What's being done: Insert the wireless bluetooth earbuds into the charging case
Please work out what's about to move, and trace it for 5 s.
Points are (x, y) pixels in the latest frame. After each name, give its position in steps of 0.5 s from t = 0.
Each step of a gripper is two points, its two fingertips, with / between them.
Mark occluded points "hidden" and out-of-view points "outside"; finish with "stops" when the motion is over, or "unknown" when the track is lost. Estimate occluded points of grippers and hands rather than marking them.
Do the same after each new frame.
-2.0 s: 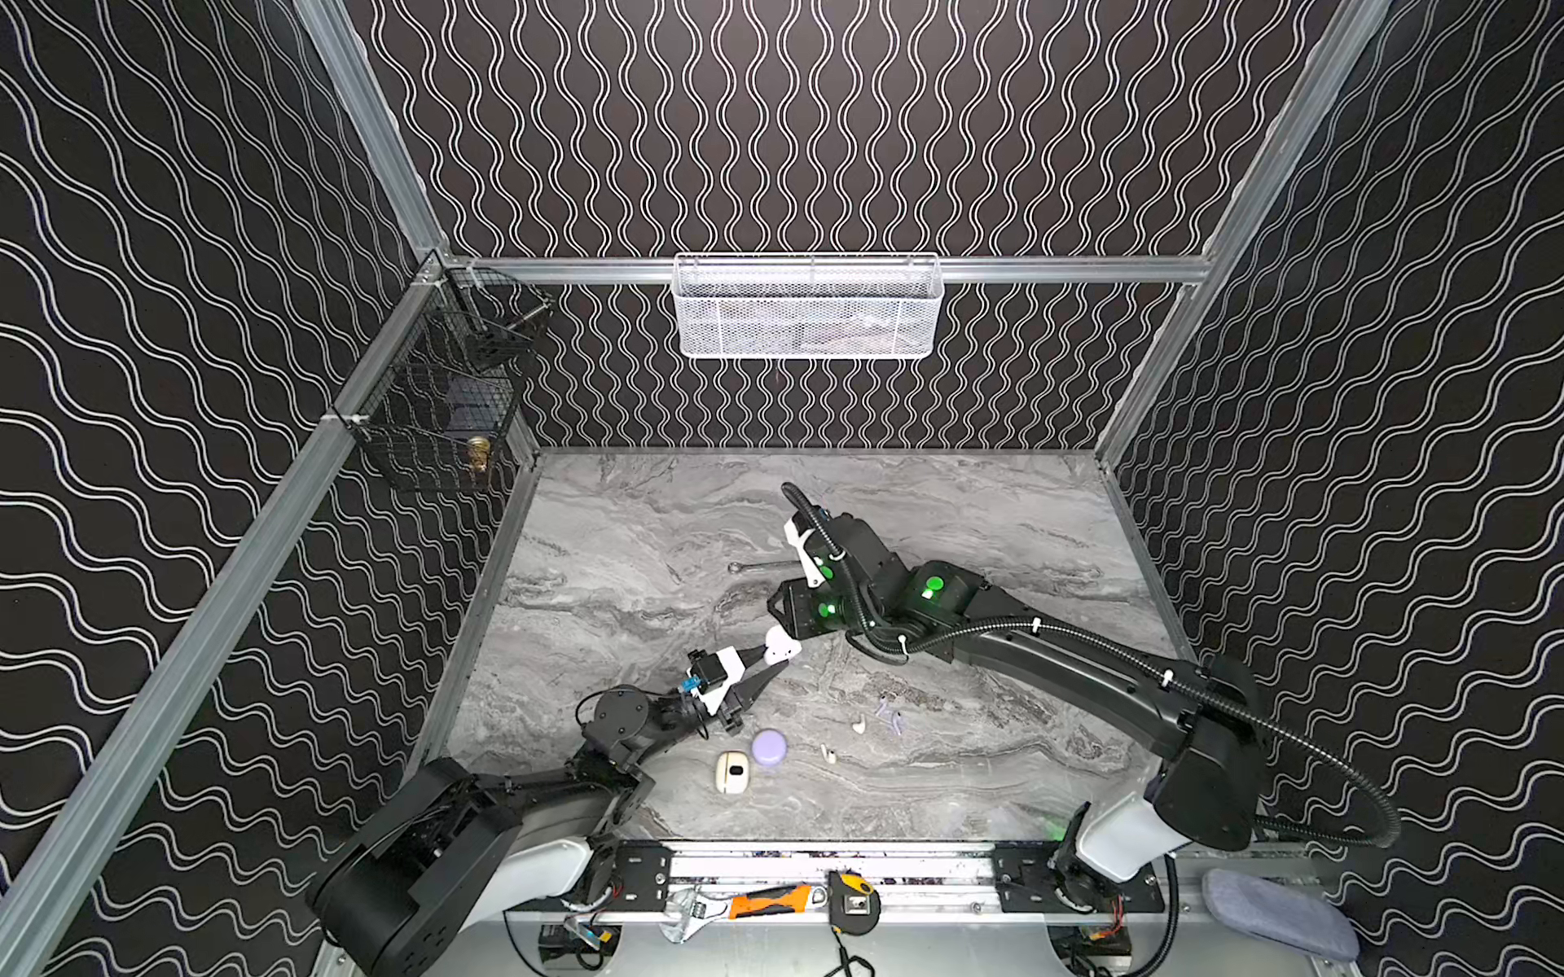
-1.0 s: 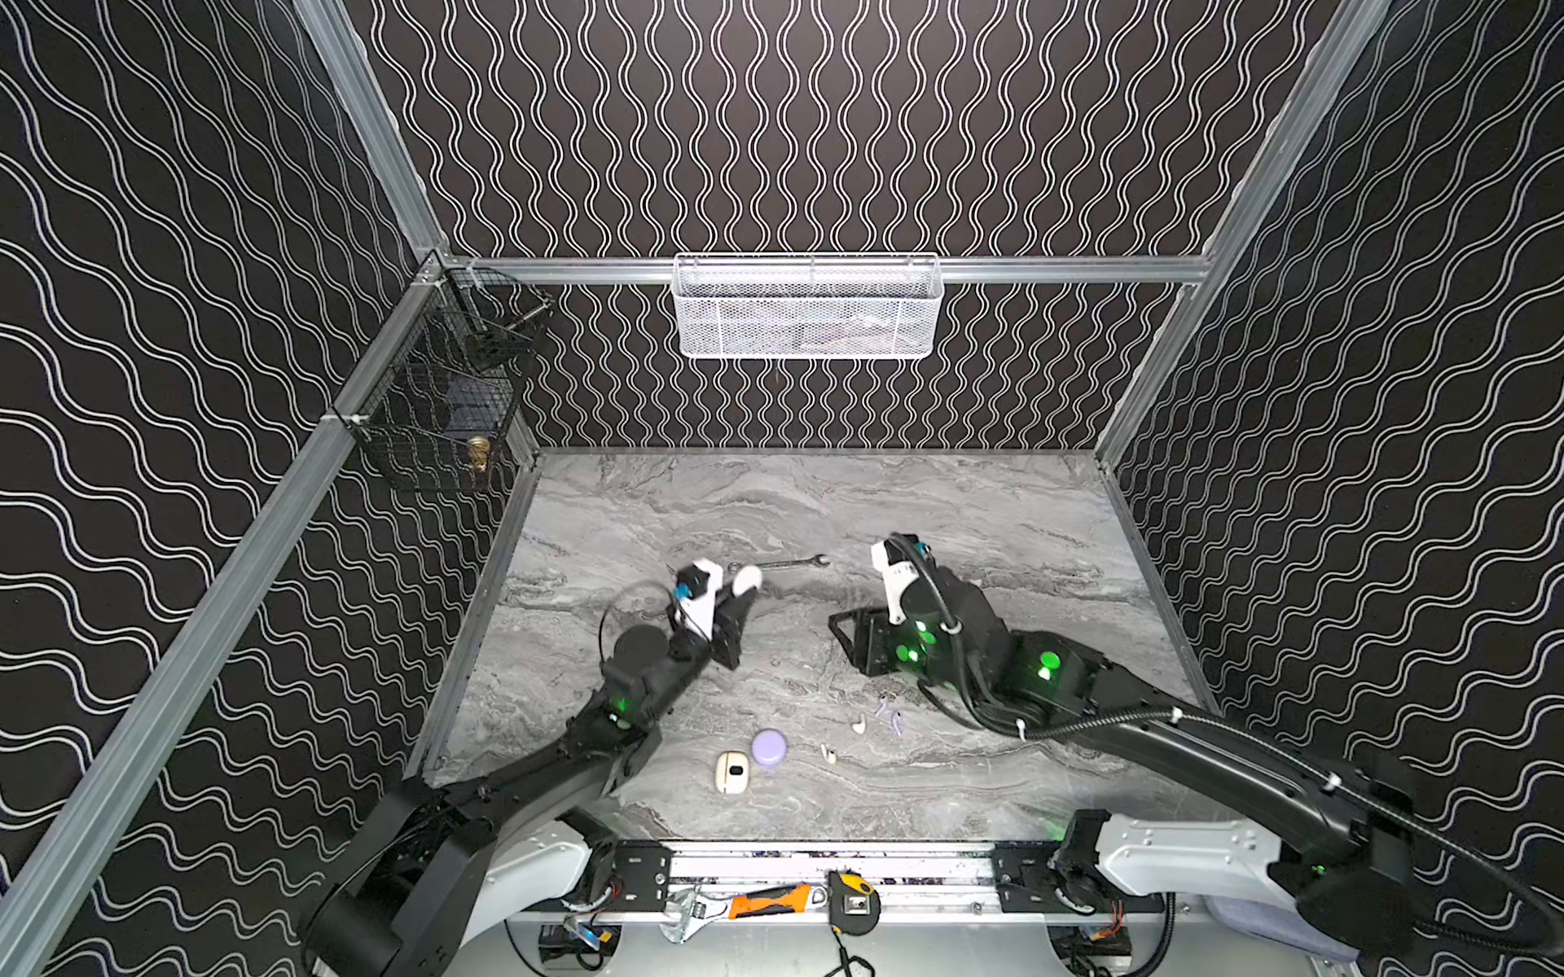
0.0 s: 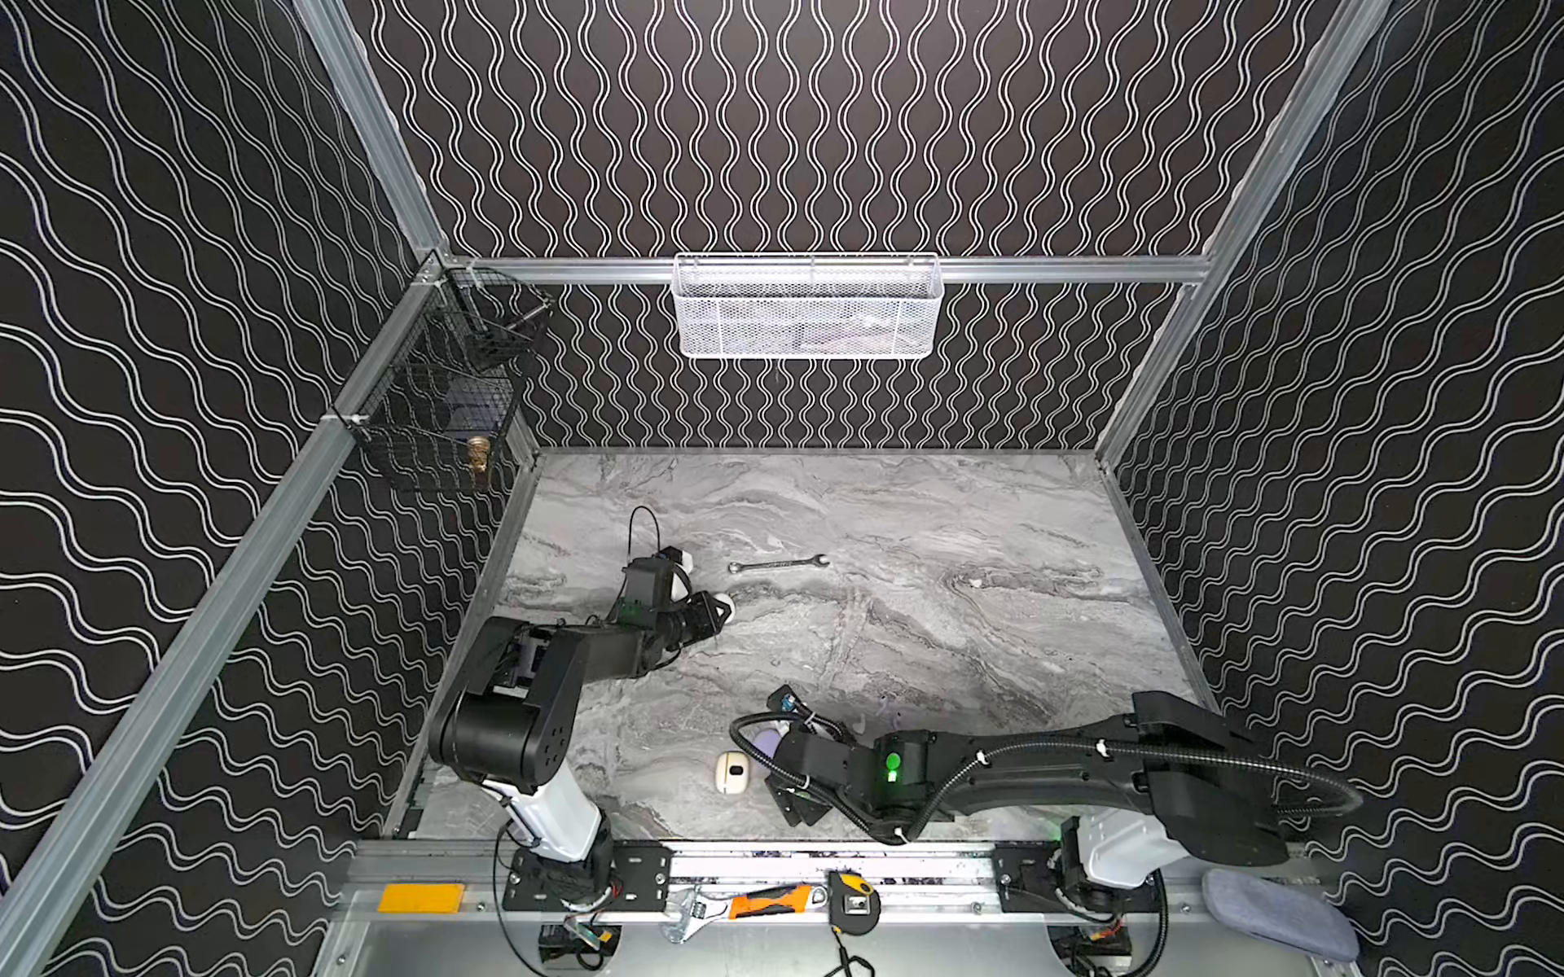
purple charging case: (767, 747) hidden hidden hidden hidden hidden hidden (813, 603) (806, 607) (798, 612) (793, 613)
robot's left gripper: (719, 613)/(727, 609) (705, 614)/(732, 602) (670, 620)/(710, 603) (655, 614)/(696, 598) (655, 615)/(696, 599) (661, 609)/(700, 593) (679, 551)/(714, 548) (744, 589)/(765, 599) (780, 608)/(799, 624) (786, 621)/(800, 633) (787, 620)/(798, 628)
robot's right gripper: (772, 781)/(813, 744) (757, 787)/(799, 747) (759, 774)/(792, 742) (756, 763)/(786, 738) (757, 759)/(784, 738) (774, 745)/(798, 726) (801, 636)/(827, 616) (799, 614)/(823, 587) (794, 628)/(816, 596) (784, 630)/(806, 598) (780, 632)/(801, 600)

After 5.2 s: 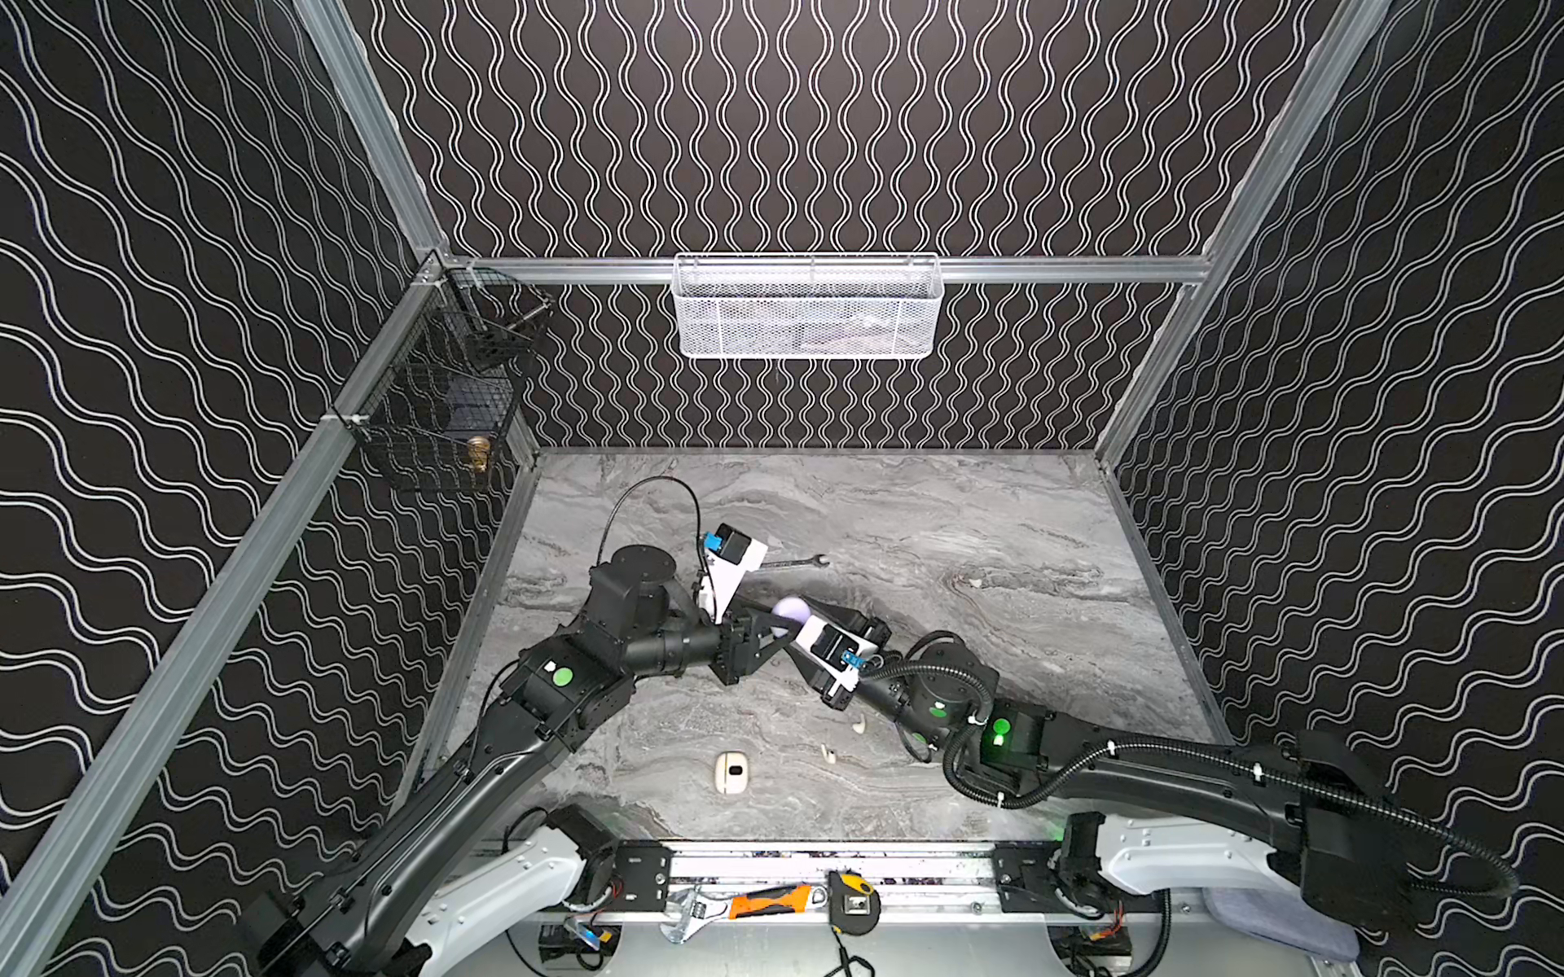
purple charging case: (792, 613) (797, 620) (777, 669) (785, 681) (785, 671) (786, 660) (787, 650) (779, 652) stops
robot's left gripper: (789, 620)/(800, 629) (791, 626)/(797, 632) (775, 669)/(780, 681) (783, 679)/(787, 691) (778, 672)/(783, 684) stops
robot's right gripper: (778, 634)/(799, 601) (780, 650)/(813, 597) (805, 670)/(834, 620) (790, 678)/(817, 627) (782, 670)/(806, 626) (799, 629)/(830, 592) (867, 611)/(904, 605) (884, 708)/(917, 706) stops

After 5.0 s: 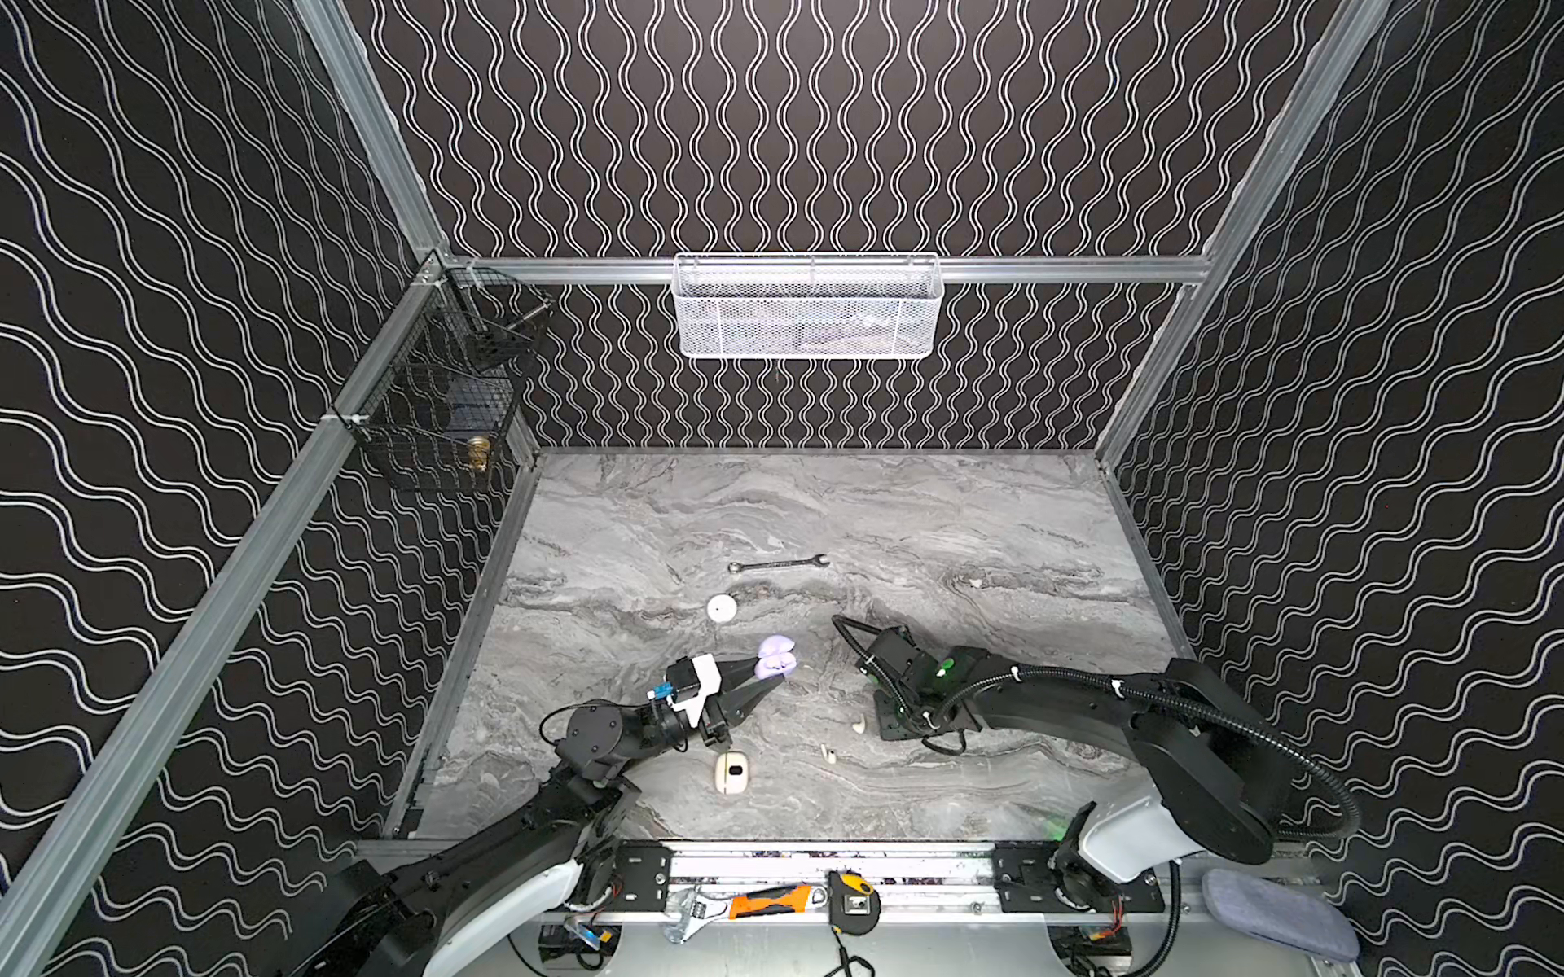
purple earbud: hidden hidden hidden hidden hidden hidden (810, 656) (793, 662) (779, 663) stops
robot's right gripper: (889, 718)/(908, 714) (894, 716)/(908, 714) (897, 712)/(907, 711) (902, 709)/(908, 709) (905, 650)/(911, 651) (852, 621)/(856, 619) (812, 652)/(816, 648) (798, 659)/(800, 654) (784, 657)/(787, 652) (780, 663)/(782, 658) (783, 669)/(786, 665)

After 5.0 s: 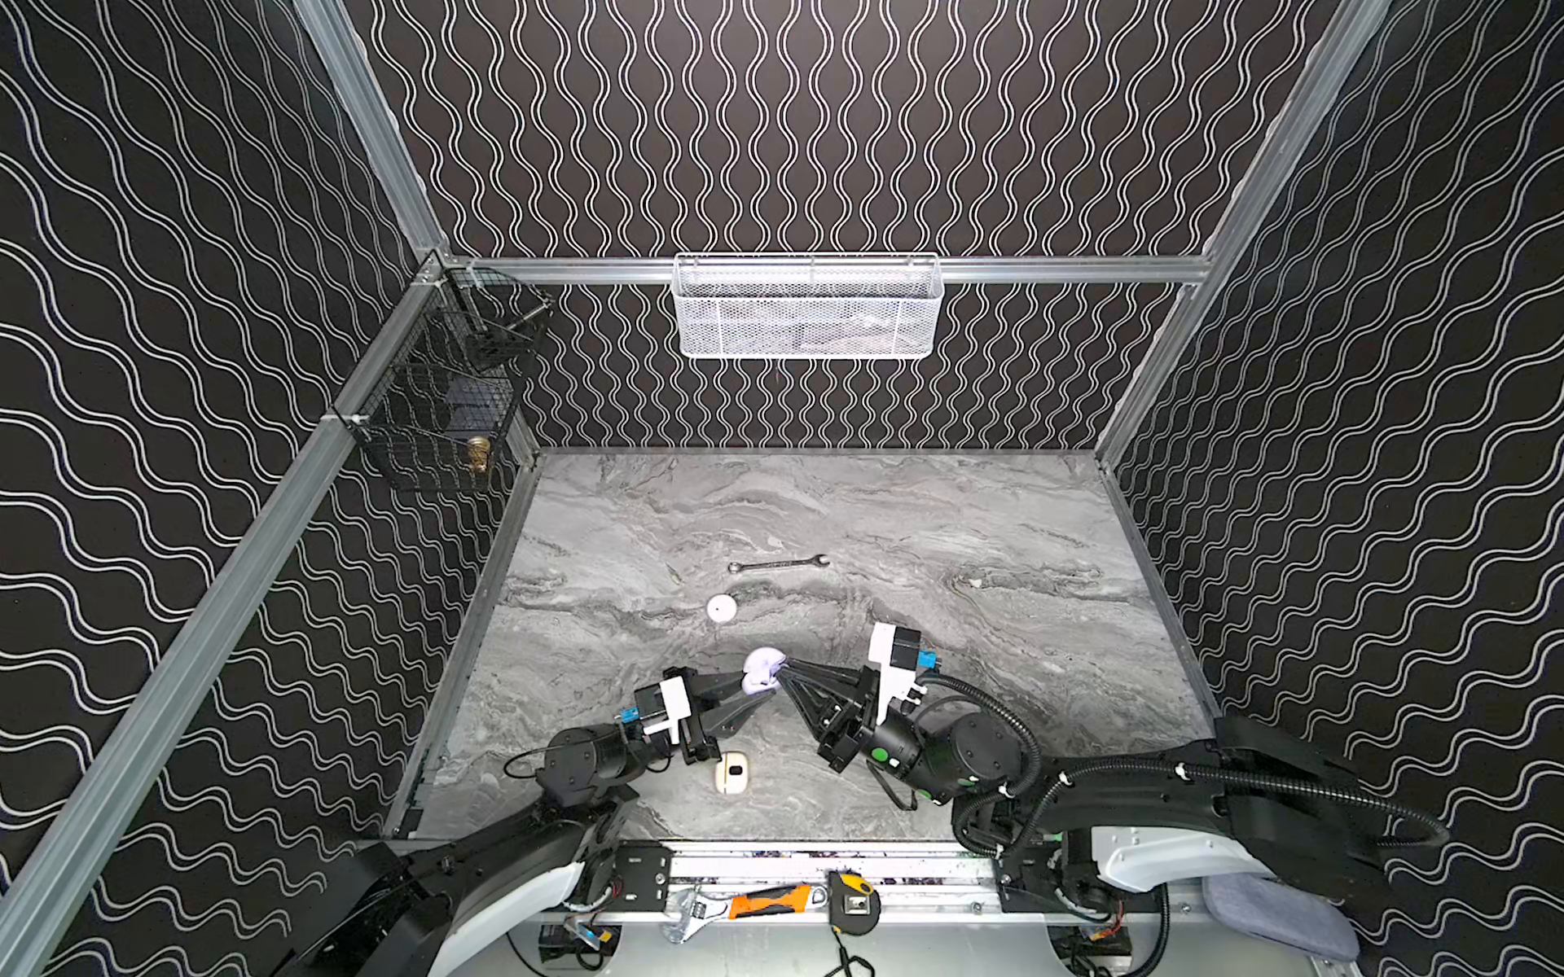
robot's right gripper: (783, 670)/(785, 665) (780, 669)/(786, 658) (797, 674)/(812, 651) (778, 666)/(784, 657) (779, 668)/(786, 658) (889, 620)/(907, 621) (876, 694)/(902, 697) (859, 700)/(886, 700) (860, 694)/(881, 694) stops

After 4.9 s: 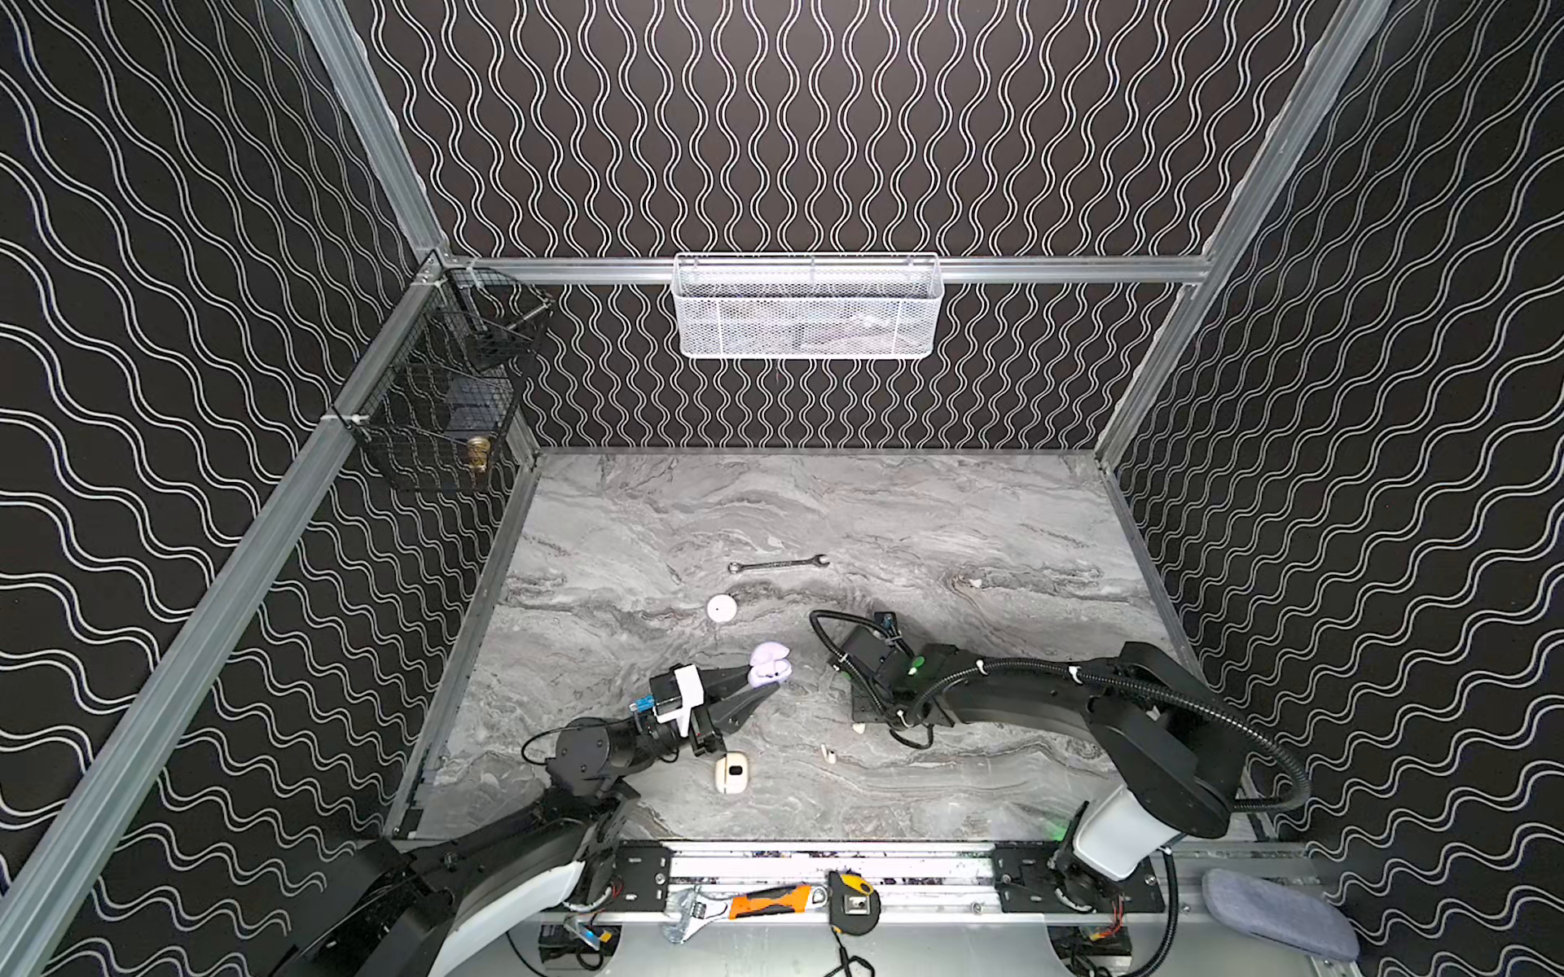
purple charging case: (770, 662) (770, 657) (760, 628) (763, 629) stops
purple earbud: (777, 667) (777, 662) (767, 630) hidden hidden hidden hidden hidden hidden hidden hidden
robot's left gripper: (770, 669)/(775, 681) (770, 663)/(775, 674) (761, 632)/(767, 641) stops
robot's right gripper: (871, 696)/(878, 695) (854, 647)/(860, 647) (841, 591)/(849, 590) (781, 593)/(788, 590) (767, 605)/(774, 602) (762, 617)/(769, 614) (765, 617)/(772, 614) (767, 630)/(774, 627) stops

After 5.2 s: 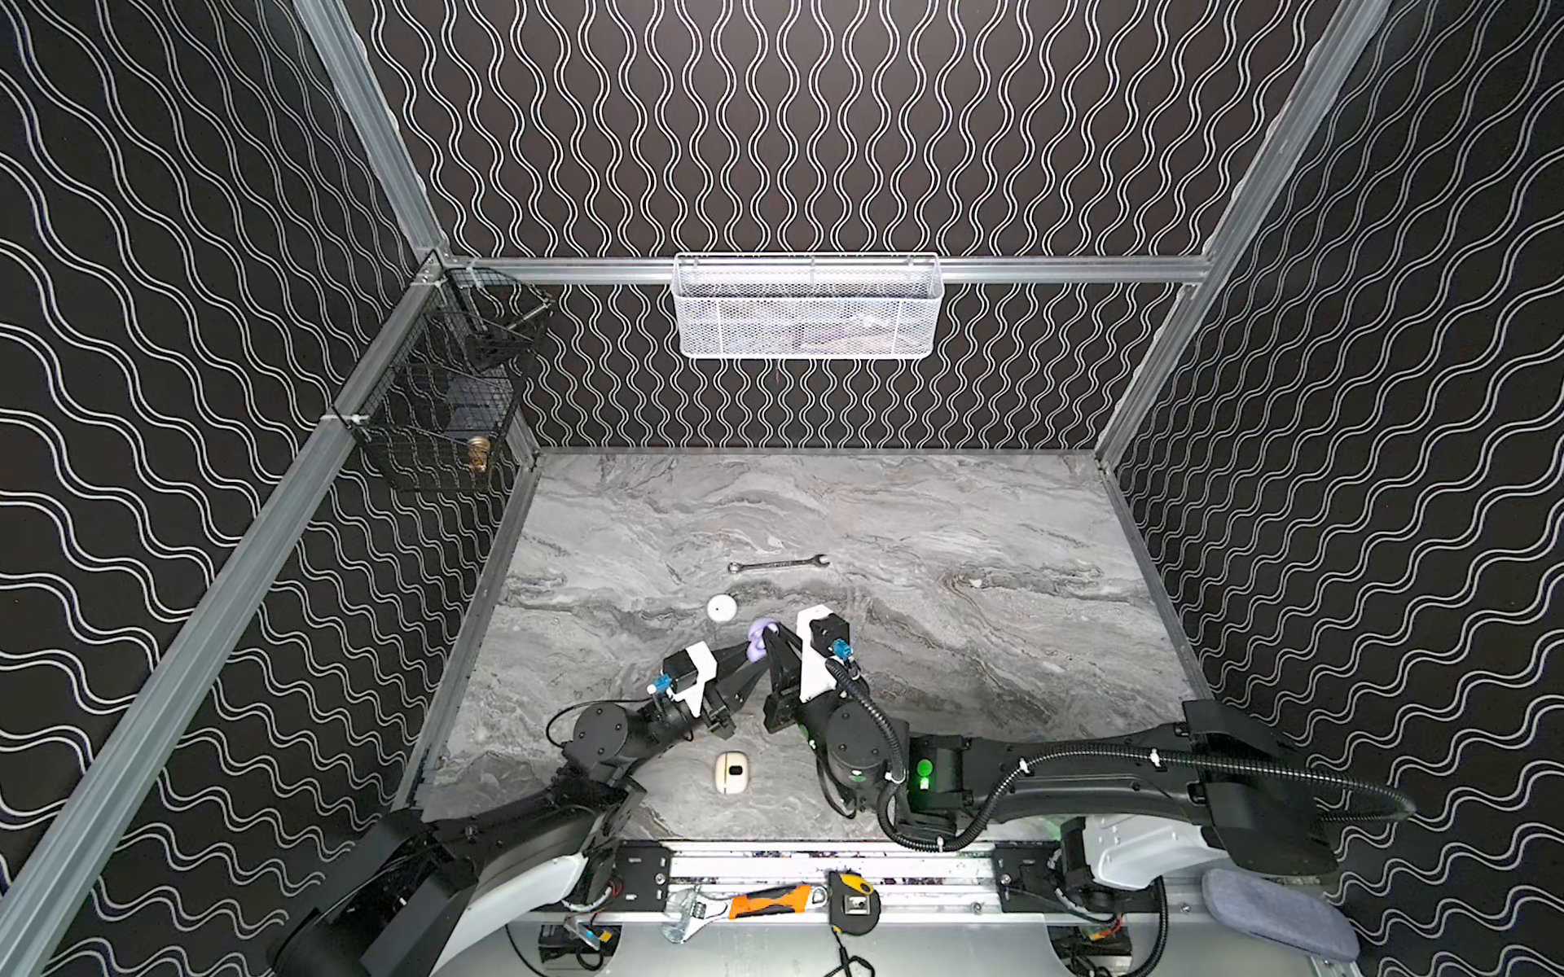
purple charging case: (765, 637) (762, 635) (762, 635) (760, 632) (760, 630) (759, 631) (758, 633) (764, 636) (783, 647) (788, 656) (792, 664)
purple earbud: hidden hidden (769, 637) (767, 635) (767, 633) (767, 633) (765, 635) (771, 639) (790, 651) (795, 661) (799, 669)
purple earbud: hidden hidden (762, 642) (760, 642) (760, 642) (759, 643) (758, 645) (764, 648) (783, 659) (788, 667) (792, 674)
robot's left gripper: (764, 642)/(771, 652) (761, 639)/(768, 649) (763, 641)/(769, 651) (761, 637)/(768, 647) (759, 636)/(766, 646) (759, 636)/(766, 646) (758, 636)/(765, 646) (759, 637)/(766, 647) (783, 652)/(788, 664) (791, 661)/(795, 674) (791, 667)/(794, 679)
robot's right gripper: (769, 630)/(777, 627) (765, 627)/(772, 625) (768, 646)/(775, 643) (754, 652)/(775, 643) (790, 654)/(811, 641) (789, 649)/(791, 648) (764, 650)/(766, 649) (772, 632)/(776, 630) (808, 557)/(833, 550) (766, 606)/(787, 592) (779, 626)/(791, 618)

